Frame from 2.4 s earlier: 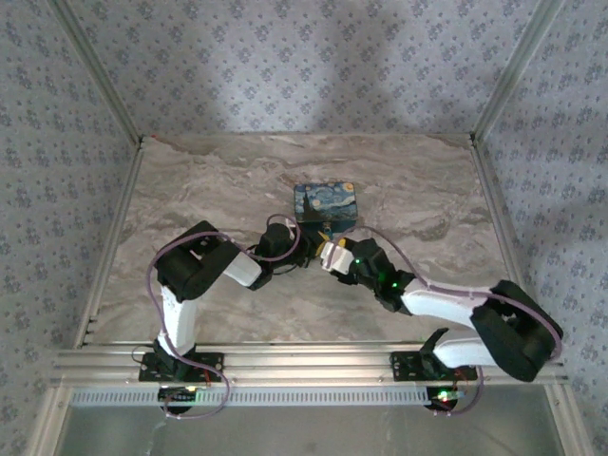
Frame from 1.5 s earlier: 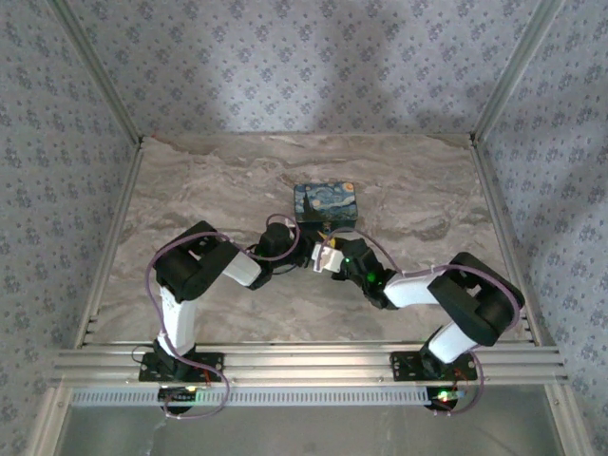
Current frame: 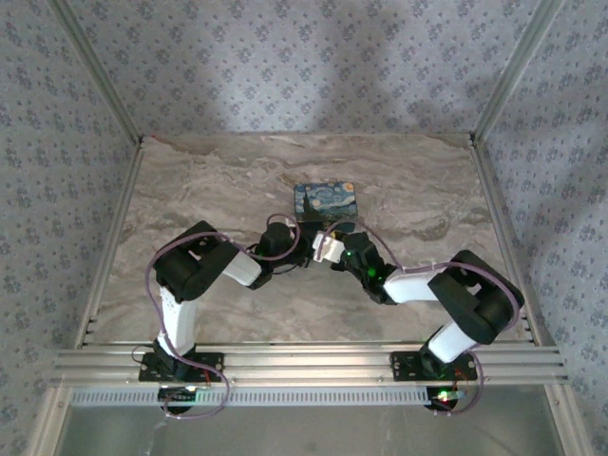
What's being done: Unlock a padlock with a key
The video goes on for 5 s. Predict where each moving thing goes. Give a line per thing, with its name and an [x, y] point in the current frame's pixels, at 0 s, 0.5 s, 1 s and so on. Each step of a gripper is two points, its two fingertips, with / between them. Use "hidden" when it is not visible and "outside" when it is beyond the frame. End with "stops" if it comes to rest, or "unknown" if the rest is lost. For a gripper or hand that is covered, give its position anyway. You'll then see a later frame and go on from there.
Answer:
robot's left gripper: [326, 236]/[326, 235] [326, 236]/[326, 235] [326, 236]/[326, 235] [326, 236]/[326, 234] [325, 233]/[325, 232] [326, 232]/[326, 230] [325, 233]/[326, 228] [313, 239]/[318, 224] [316, 234]/[320, 220] [317, 236]/[323, 223] [317, 237]/[322, 225]
robot's right gripper: [331, 236]/[333, 233] [332, 245]/[336, 236] [331, 246]/[334, 238] [330, 241]/[331, 237] [330, 237]/[331, 236] [330, 236]/[331, 236] [329, 236]/[329, 235] [328, 238]/[328, 238] [325, 245]/[325, 244] stops

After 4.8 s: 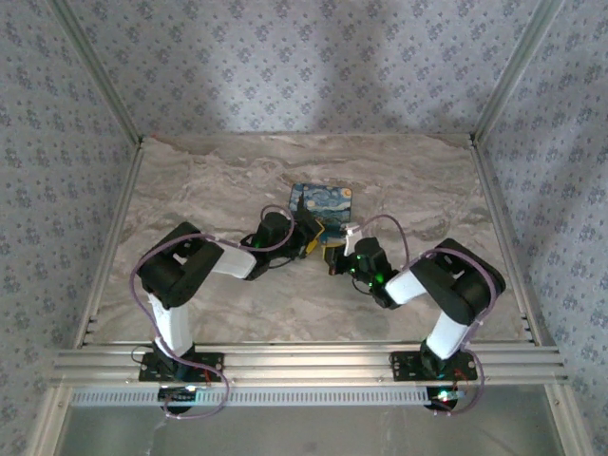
Starry Night tin box: [320, 210] [320, 210] [320, 210] [321, 210] [321, 211] [322, 210] [322, 210] [322, 210] [315, 210] [307, 212] [301, 215]
robot's left gripper: [317, 237]/[322, 225] [315, 236]/[321, 224] [315, 236]/[321, 224] [315, 237]/[321, 225] [314, 240]/[321, 228] [301, 223]/[310, 210] [272, 194]/[285, 181] [283, 194]/[297, 185] [288, 212]/[302, 204] [280, 230]/[294, 222] [275, 216]/[289, 208]
robot's right gripper: [325, 246]/[325, 246] [325, 247]/[325, 247] [324, 247]/[325, 247] [325, 248]/[326, 248] [325, 250]/[326, 250] [327, 248]/[328, 248] [331, 248]/[335, 249] [336, 236]/[350, 238] [329, 220]/[345, 221] [323, 216]/[337, 215] [330, 224]/[342, 222]

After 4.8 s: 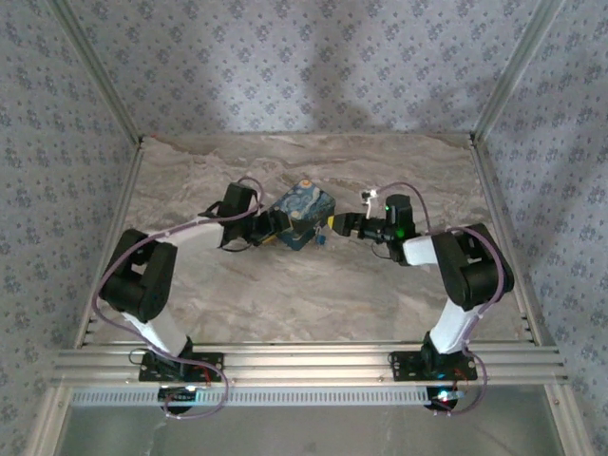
small blue padlock: [320, 238] [320, 238] [319, 238] [317, 239] [317, 239] [317, 239] [320, 237] [323, 235] [329, 231] [339, 240] [349, 274]
small silver key: [320, 247] [320, 247] [319, 247] [317, 246] [314, 247] [313, 248] [316, 245] [320, 243] [326, 239] [337, 248] [348, 283]
robot's left gripper: [274, 231]/[289, 222] [291, 196]/[306, 189] [299, 208]/[313, 201] [299, 209]/[313, 202] [299, 209]/[313, 202] [299, 208]/[313, 202] [298, 208]/[313, 201] [300, 212]/[315, 206] [299, 213]/[313, 206] [274, 204]/[289, 195] [243, 198]/[267, 190]
robot's right gripper: [329, 218]/[343, 217] [322, 225]/[333, 223] [316, 230]/[325, 229] [311, 232]/[318, 230] [312, 233]/[317, 232] [315, 234]/[317, 234] [322, 235]/[322, 235] [326, 232]/[327, 232] [333, 225]/[333, 225] [340, 231]/[341, 231] [351, 275]/[352, 275]

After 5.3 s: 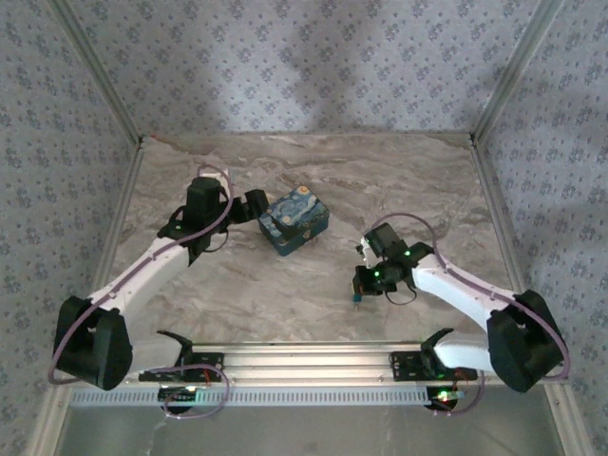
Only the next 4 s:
robot's left gripper: [237, 200]/[262, 192] [233, 198]/[259, 190] [207, 187]/[236, 179] [163, 201]/[198, 192] [155, 224]/[190, 213] [162, 227]/[196, 220] [175, 220]/[209, 219] [170, 211]/[202, 208] [170, 214]/[202, 211]
robot's right gripper: [355, 288]/[355, 288] [350, 290]/[355, 289] [362, 250]/[382, 248] [416, 220]/[451, 226] [413, 221]/[447, 224] [402, 217]/[434, 216] stops

